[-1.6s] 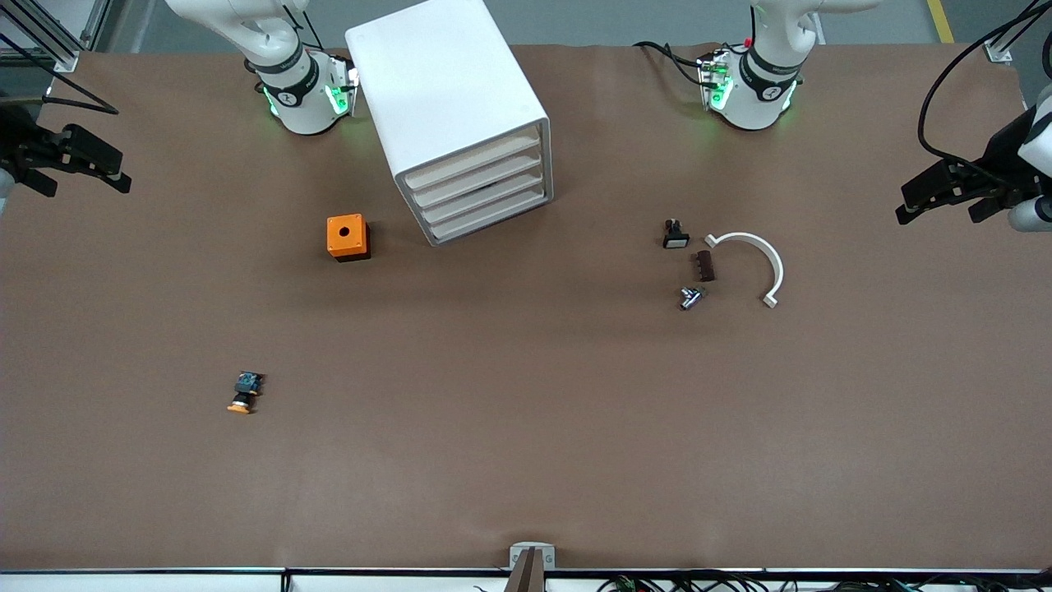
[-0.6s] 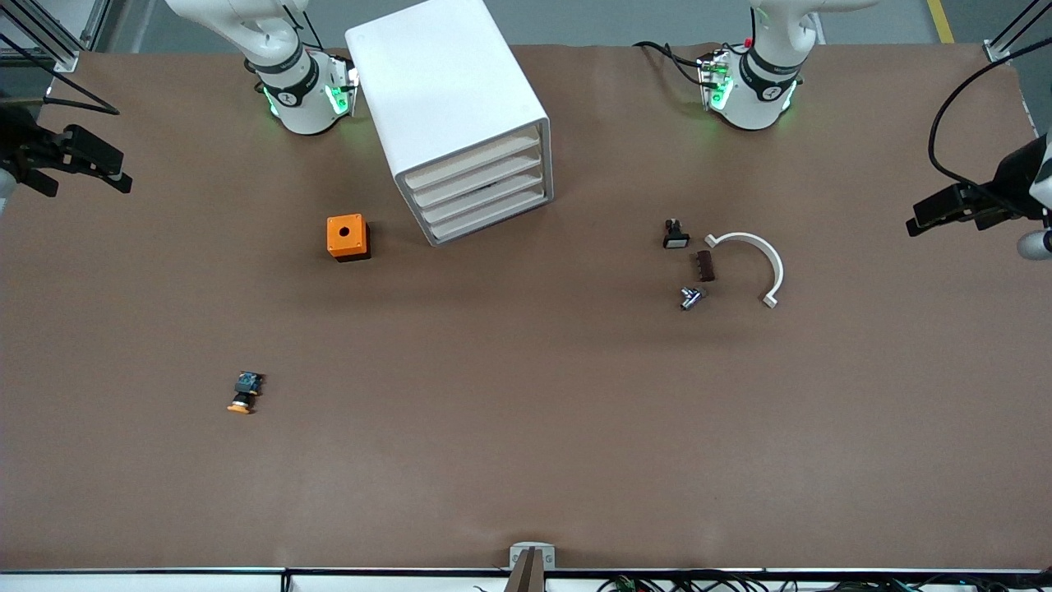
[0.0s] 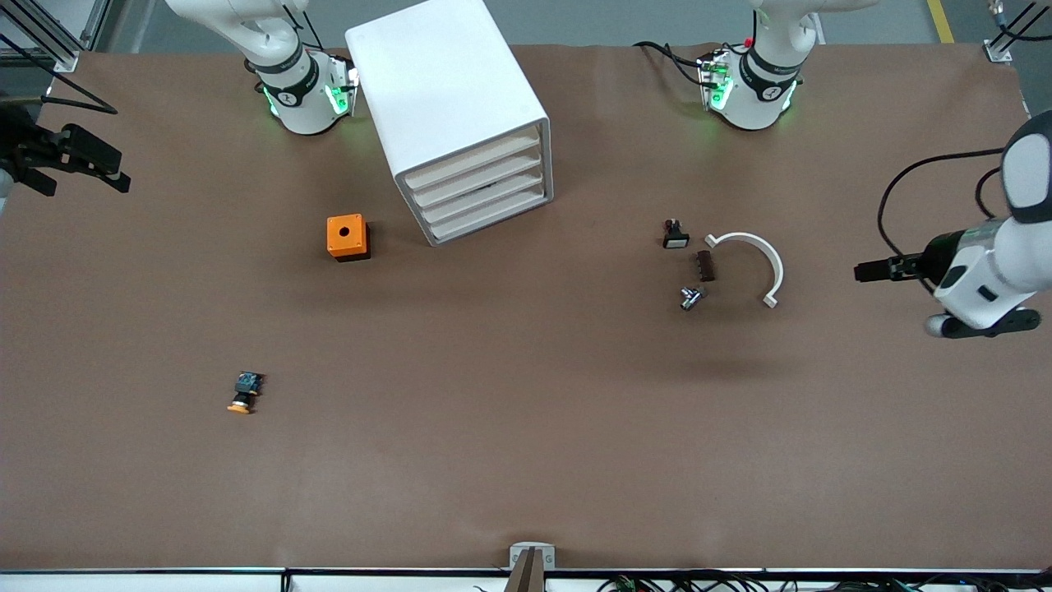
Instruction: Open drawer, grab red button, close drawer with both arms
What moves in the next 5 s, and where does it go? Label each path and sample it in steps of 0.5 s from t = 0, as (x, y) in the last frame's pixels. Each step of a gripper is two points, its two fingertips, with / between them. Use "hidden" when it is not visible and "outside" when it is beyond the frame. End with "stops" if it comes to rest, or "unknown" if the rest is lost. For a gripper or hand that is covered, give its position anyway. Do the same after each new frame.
white drawer: (452, 107) (452, 107) (452, 107) (452, 107) (452, 107) (452, 107) (452, 107) (452, 107) (457, 118) (474, 167) (483, 185)
robot's left gripper: (857, 274)/(910, 268) (725, 286)/(771, 266) (623, 277)/(646, 233) (565, 247)/(571, 206) (540, 220)/(541, 187) (521, 190)/(522, 169) (517, 166)/(517, 153) (515, 150)/(515, 145) (519, 156)/(519, 154) (537, 190)/(537, 187) (550, 210)/(550, 207)
robot's right gripper: (58, 190)/(126, 187) (65, 205)/(131, 203) (92, 252)/(152, 253) (100, 257)/(158, 261) (131, 252)/(187, 265) (164, 247)/(217, 267) (193, 244)/(245, 267) (241, 250)/(288, 277) (307, 237)/(348, 270) (368, 214)/(406, 250) (437, 204)/(470, 240)

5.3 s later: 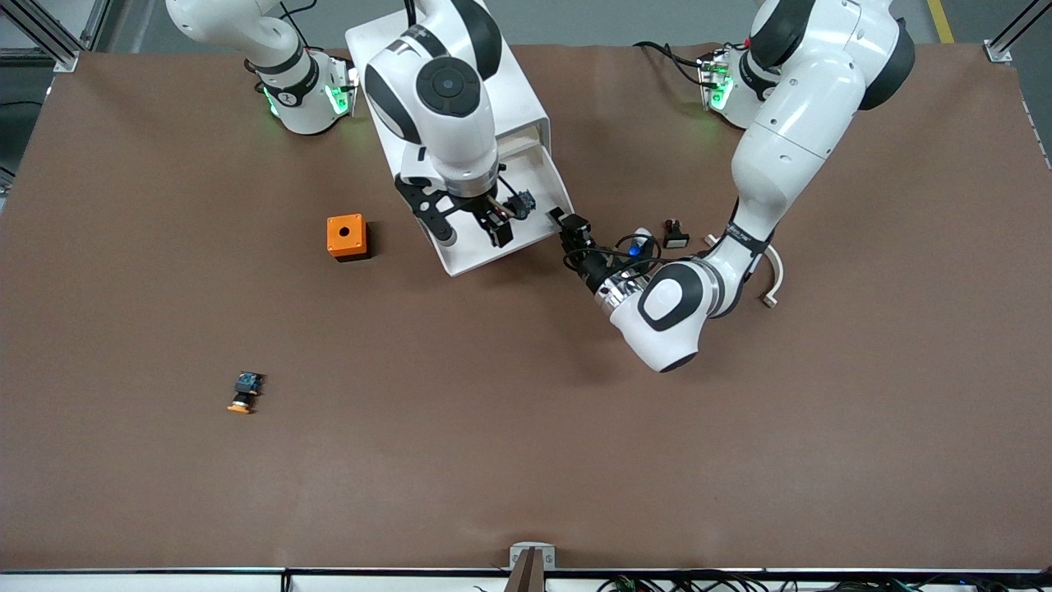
white drawer: (485, 189) (485, 189) (485, 189) (485, 189) (485, 189) (485, 189) (485, 189) (480, 177) (468, 149) (457, 119) (452, 107)
red push button: (515, 207) (515, 207) (515, 207) (515, 207) (506, 213) (453, 244) (352, 312) (285, 365) (281, 388) (295, 393) (300, 393)
robot's left gripper: (552, 217)/(552, 210) (552, 255)/(565, 220) (553, 287)/(580, 247) (555, 326)/(586, 291) (542, 339)/(579, 312) (541, 314)/(580, 291) (516, 283)/(555, 263) (494, 259)/(533, 238) (478, 237)/(516, 216) (466, 218)/(502, 195) (462, 212)/(496, 186)
robot's right gripper: (466, 204)/(497, 240) (490, 190)/(520, 224) (503, 188)/(531, 223) (510, 190)/(536, 222) (515, 200)/(529, 214) (464, 216)/(482, 230) (338, 294)/(361, 302) (281, 348)/(304, 350) (273, 376)/(293, 377) (291, 378)/(311, 379) (296, 379)/(315, 380)

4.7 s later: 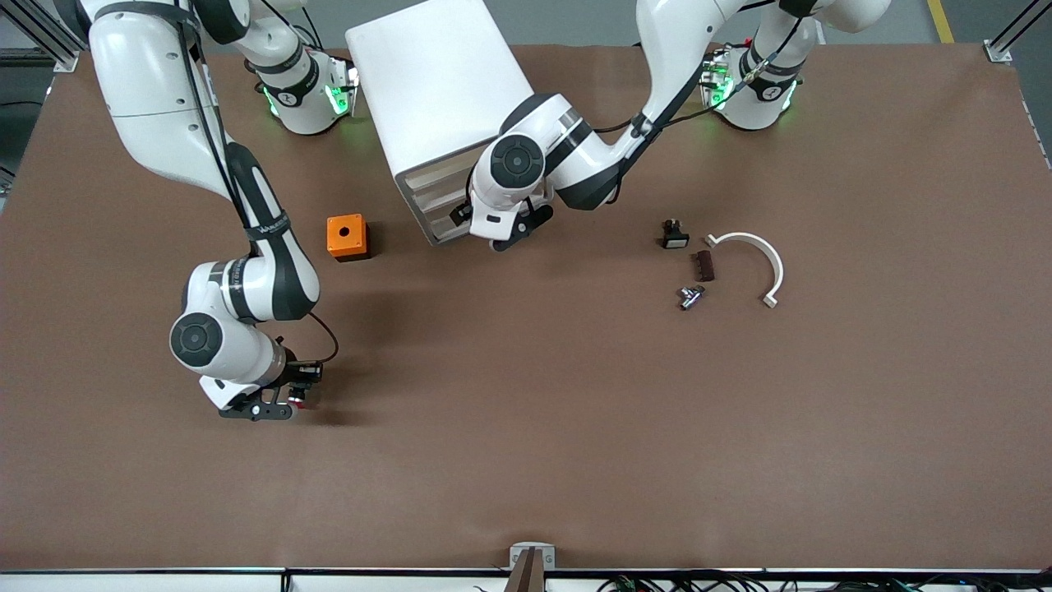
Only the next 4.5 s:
robot's left gripper: (464, 214)/(499, 189) (462, 212)/(496, 187) (474, 242)/(509, 215) (556, 282)/(595, 250) (686, 271)/(732, 242) (776, 251)/(831, 236) (863, 205)/(922, 202) (880, 206)/(940, 203) (900, 215)/(964, 211) (905, 209)/(973, 207)
robot's right gripper: (294, 377)/(313, 378) (294, 381)/(317, 381) (276, 386)/(320, 384) (235, 365)/(285, 361) (131, 313)/(189, 311) (80, 271)/(145, 270) (69, 256)/(135, 255) (57, 237)/(125, 237) (31, 195)/(104, 193) (39, 191)/(110, 188)

